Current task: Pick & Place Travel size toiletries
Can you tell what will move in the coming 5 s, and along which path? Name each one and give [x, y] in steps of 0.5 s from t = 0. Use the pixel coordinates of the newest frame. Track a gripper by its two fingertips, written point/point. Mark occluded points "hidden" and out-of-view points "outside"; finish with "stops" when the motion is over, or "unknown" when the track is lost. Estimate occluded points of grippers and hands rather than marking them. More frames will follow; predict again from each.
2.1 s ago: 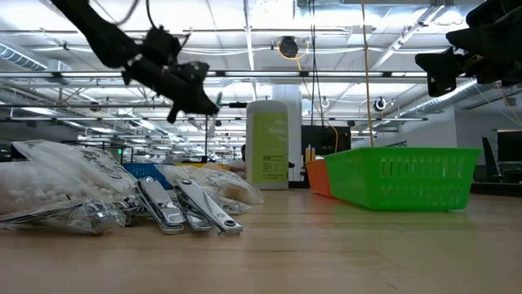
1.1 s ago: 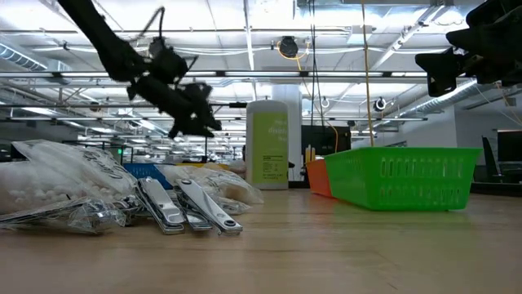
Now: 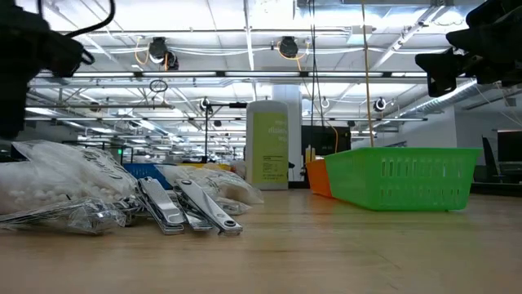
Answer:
wrapped teal toothbrush packet: hidden hidden hidden hidden hidden [20, 133] [67, 90] [151, 68] [192, 87] [201, 113] [210, 139]
robot's left gripper: [9, 141]/[15, 132] outside outside outside outside outside [89, 68]/[90, 63] [172, 59]/[173, 58] [214, 82]/[215, 81] [216, 138]/[217, 137] [216, 145]/[218, 144]

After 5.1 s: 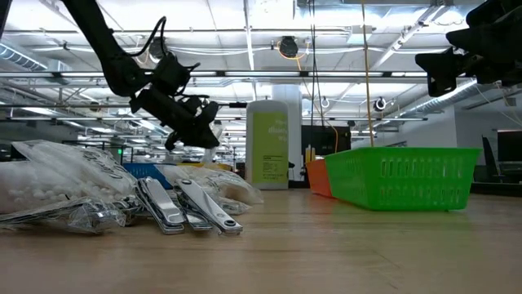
robot's left gripper: [216, 146]/[219, 144] [214, 148]/[224, 142] [227, 127]/[235, 118] [198, 71]/[198, 49] [32, 129]/[45, 120] outside outside outside outside outside [70, 113]/[70, 113]

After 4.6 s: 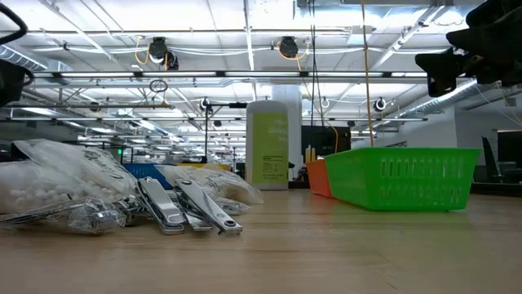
wrapped red toothbrush packet: hidden [90, 91] [172, 65] [205, 77] [206, 114] [207, 147] [204, 157] [207, 162] stops
robot's left gripper: outside [100, 95]/[101, 95] [183, 73]/[183, 73] [204, 87]/[204, 87] [210, 135]/[211, 134] [203, 151]/[207, 149] [199, 159]/[206, 157] [204, 154]/[218, 149] [200, 143]/[212, 138] [144, 142]/[154, 134] outside

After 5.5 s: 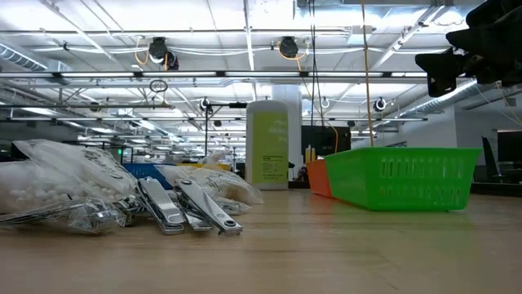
clear wrapped toothbrush packet: hidden hidden hidden [140, 29] hidden [222, 54] [208, 110] [206, 133] [200, 163] stops
robot's left gripper: outside outside outside [95, 67]/[96, 66] outside [225, 68]/[226, 67] [199, 120]/[199, 120] [199, 153]/[200, 153] [196, 161]/[201, 158] [197, 162]/[204, 157] [204, 111]/[210, 98]

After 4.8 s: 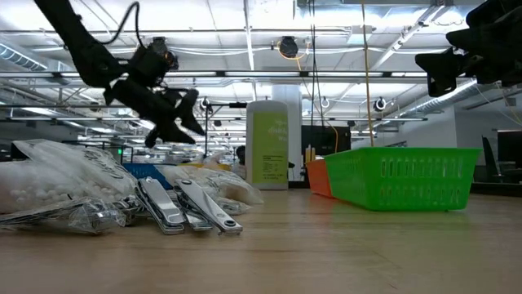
printed vanity kit pouch: [77, 170] [77, 170] [77, 170] [82, 170] [86, 177] [78, 186] [78, 186] [76, 185] [75, 185] [76, 188] [78, 193]
white cotton swab pouch: [47, 189] [47, 189] [47, 189] [51, 190] [63, 190] [73, 189] [73, 189] [83, 186] [89, 183] [127, 149] [198, 93]
robot's left gripper: [197, 142]/[206, 134] [209, 34]/[204, 11] outside outside [19, 198]/[31, 201] [39, 173]/[57, 175] [83, 152]/[96, 150] [81, 187]/[103, 188] [81, 193]/[98, 196] [133, 160]/[133, 160] [214, 73]/[214, 73]

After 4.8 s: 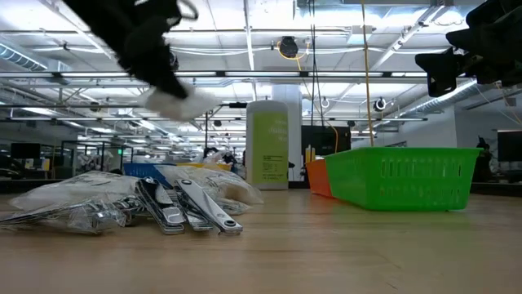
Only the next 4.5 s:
white cotton swab pouch: [179, 101] [225, 80] [251, 73] [258, 74] [258, 75] [256, 67] [259, 56] [286, 86] [318, 115] [351, 142]
robot's left gripper: [187, 99]/[187, 99] [230, 73]/[230, 73] [253, 67]/[253, 67] [260, 67]/[260, 67] [259, 67]/[259, 67] [260, 56]/[260, 57] [262, 48]/[262, 49] [256, 4]/outside outside outside
robot's right gripper: [449, 41]/[419, 62] [438, 6]/[413, 33] [386, 52]/[384, 70] [305, 45]/[310, 65] [261, 44]/[269, 67] [268, 53]/[275, 72] [268, 44]/[268, 45] [282, 61]/[283, 61] [356, 108]/[356, 108] [352, 133]/[356, 134]

